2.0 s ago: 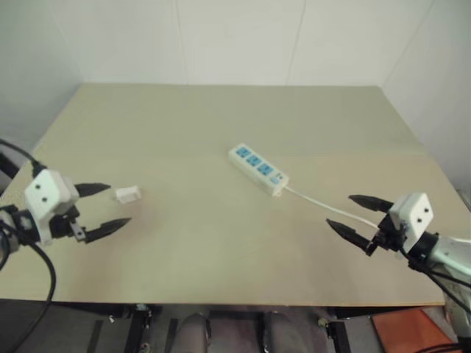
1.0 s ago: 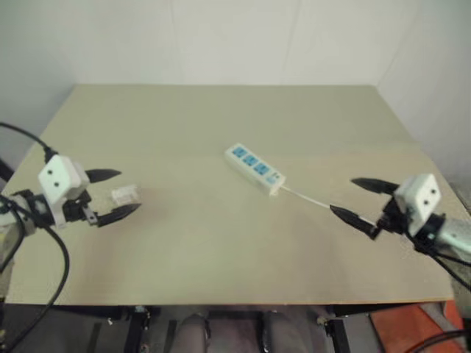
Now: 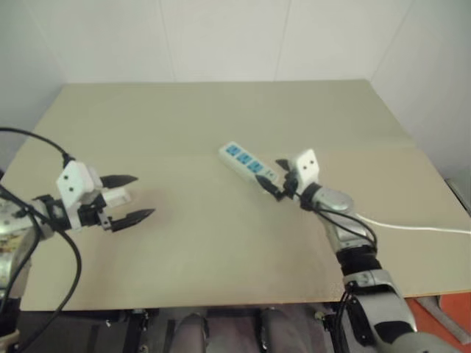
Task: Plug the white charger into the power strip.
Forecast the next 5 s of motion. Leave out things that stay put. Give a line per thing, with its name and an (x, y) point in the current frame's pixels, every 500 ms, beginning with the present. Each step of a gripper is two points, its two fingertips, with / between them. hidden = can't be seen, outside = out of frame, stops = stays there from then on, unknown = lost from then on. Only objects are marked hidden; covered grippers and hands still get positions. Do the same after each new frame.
white power strip with blue sockets: (249, 167) (248, 166) (239, 185) (222, 232) (215, 236) (211, 238) stops
white USB charger: (116, 197) (115, 198) (112, 199) (111, 199) (110, 199) (109, 200) (110, 199) (110, 199) (111, 199) (115, 198) (134, 191)
left gripper: (138, 178)/(156, 210) (139, 181)/(156, 213) (135, 181)/(151, 213) (124, 178)/(138, 212) (107, 171)/(110, 209) (95, 164)/(92, 196) (104, 174)/(103, 204) (114, 183)/(115, 212) (118, 188)/(119, 217) (121, 189)/(123, 213) (140, 185)/(143, 200)
right gripper: (274, 160)/(255, 175) (269, 169)/(250, 183) (262, 183)/(245, 201) (249, 218)/(242, 249) (240, 219)/(236, 251) (237, 220)/(234, 252) stops

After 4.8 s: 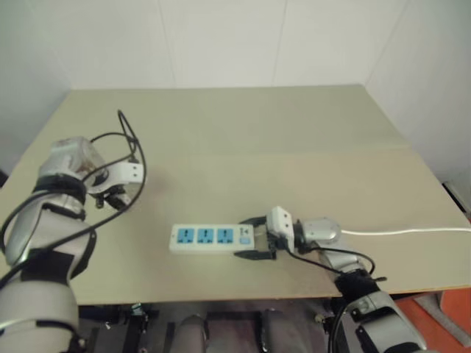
white USB charger: (119, 197) (158, 182) (199, 174) (223, 200) (222, 207) (219, 216) (220, 224) (223, 227) stops
left gripper: (124, 191)/(127, 207) (165, 175)/(167, 189) (206, 163)/(210, 177) (231, 189)/(234, 204) (230, 196)/(233, 211) (227, 206)/(230, 221) (228, 214)/(230, 229) (230, 218)/(233, 232) stops

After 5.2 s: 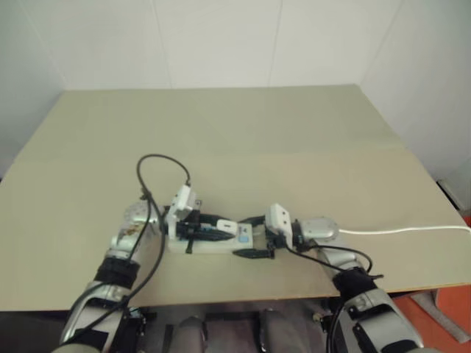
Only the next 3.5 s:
white USB charger: (226, 230) (222, 232) (216, 235) (222, 234) (225, 233) (231, 232) stops
left gripper: (233, 221)/(235, 236) (229, 222)/(232, 237) (222, 225)/(226, 240) (212, 223)/(211, 249) (200, 209)/(199, 240) (173, 209)/(171, 245) (145, 220)/(145, 259) (124, 227)/(125, 268)
right gripper: (238, 222)/(232, 252) (235, 222)/(230, 252) (232, 224)/(227, 254) (236, 223)/(232, 253) (238, 221)/(234, 254) (273, 217)/(270, 249) (308, 214)/(302, 246) (336, 211)/(329, 243)

